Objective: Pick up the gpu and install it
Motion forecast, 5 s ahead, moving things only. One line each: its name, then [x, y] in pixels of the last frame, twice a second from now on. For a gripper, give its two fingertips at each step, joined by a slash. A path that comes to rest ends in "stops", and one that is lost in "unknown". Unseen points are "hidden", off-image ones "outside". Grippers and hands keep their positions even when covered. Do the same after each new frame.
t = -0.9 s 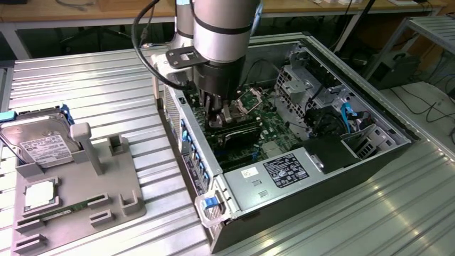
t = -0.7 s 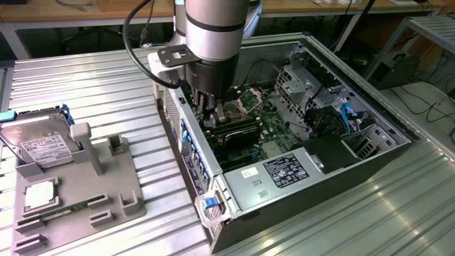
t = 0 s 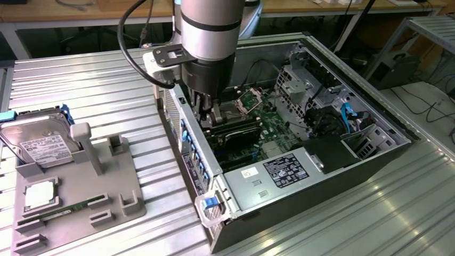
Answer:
gripper: [203, 128]/[203, 128] [202, 129]/[202, 129] [202, 129]/[202, 129] [202, 129]/[202, 129] [201, 131]/[201, 131] [201, 131]/[201, 131] [202, 129]/[202, 129] [203, 128]/[203, 128] [210, 126]/[210, 126] [223, 123]/[223, 123] [232, 121]/[233, 121]

